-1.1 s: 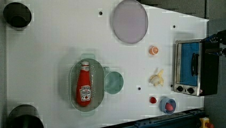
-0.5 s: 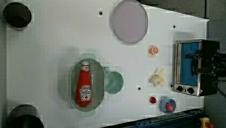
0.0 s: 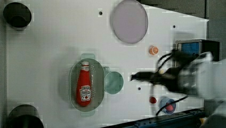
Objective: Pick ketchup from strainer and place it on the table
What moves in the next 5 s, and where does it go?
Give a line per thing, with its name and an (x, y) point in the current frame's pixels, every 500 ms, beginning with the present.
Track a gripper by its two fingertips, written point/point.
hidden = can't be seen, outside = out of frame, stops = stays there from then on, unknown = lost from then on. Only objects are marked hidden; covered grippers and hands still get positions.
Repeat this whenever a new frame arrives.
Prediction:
red ketchup bottle: (84, 85) (84, 85) (84, 85) (84, 85) (83, 86) (82, 85) (107, 74) (135, 62) (164, 50) (162, 55) (155, 63)
black robot gripper: (130, 78)/(152, 82) (92, 97)/(114, 99) (82, 93)/(100, 95) (78, 92)/(93, 93) (75, 92)/(89, 92) (76, 91)/(86, 92) (101, 79)/(110, 80) (130, 66)/(138, 68) (158, 53)/(166, 55) (157, 57)/(164, 59) (150, 65)/(157, 67)

